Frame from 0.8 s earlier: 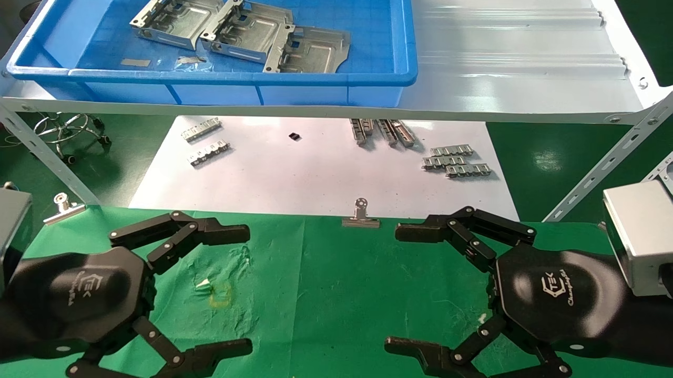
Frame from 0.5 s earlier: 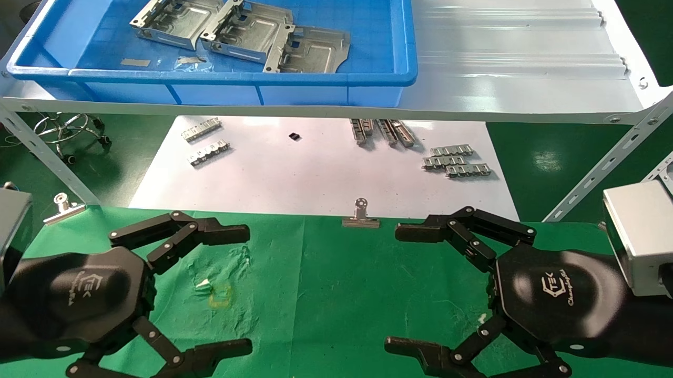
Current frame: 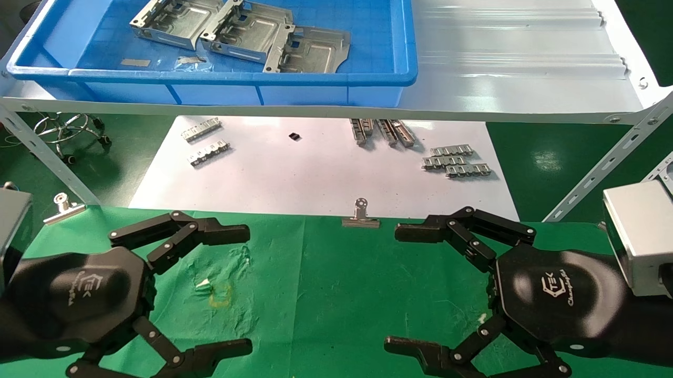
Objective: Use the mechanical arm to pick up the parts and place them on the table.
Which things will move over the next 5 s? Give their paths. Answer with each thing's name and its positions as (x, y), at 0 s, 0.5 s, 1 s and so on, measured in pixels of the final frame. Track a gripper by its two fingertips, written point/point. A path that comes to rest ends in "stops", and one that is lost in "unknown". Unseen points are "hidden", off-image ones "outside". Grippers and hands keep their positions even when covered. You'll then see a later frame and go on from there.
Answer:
silver metal bracket: (248, 29) (248, 29) (248, 29) (249, 29) (248, 26) (251, 30) (242, 18) (231, 2) (240, 97) (218, 272) (209, 313)
left gripper: (249, 233)/(251, 345) (220, 99)/(246, 166) (196, 13)/(237, 45) (188, 12)/(231, 32) (202, 21)/(237, 37) (216, 23)/(233, 33) outside outside (232, 48)/(254, 59) (218, 223)/(222, 243) (213, 273)/(212, 289)
right gripper: (396, 232)/(385, 344) (386, 243)/(376, 325) (377, 257)/(370, 304) (373, 273)/(371, 286) stops

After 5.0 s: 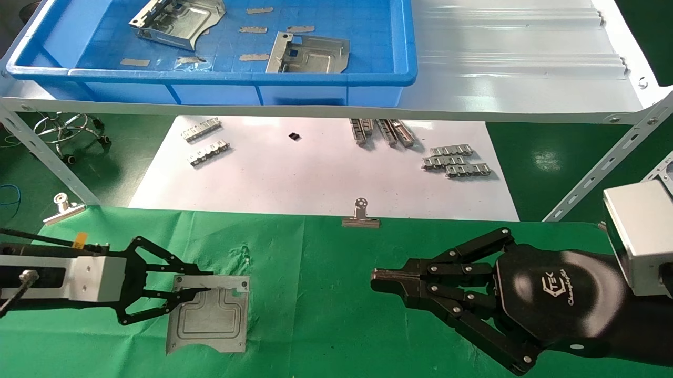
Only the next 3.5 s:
left gripper: (213, 273)/(212, 289) (214, 266)/(213, 287) (214, 260)/(213, 286) (221, 245)/(223, 289) (229, 227)/(236, 292) (237, 219)/(246, 298) (245, 224)/(252, 322) (249, 233)/(252, 347)
right gripper: (372, 274)/(371, 283) (372, 274)/(371, 283) (372, 274)/(371, 283) (373, 268)/(370, 291) (375, 259)/(369, 301) (383, 246)/(374, 321) (393, 235)/(382, 339) (396, 232)/(385, 344)

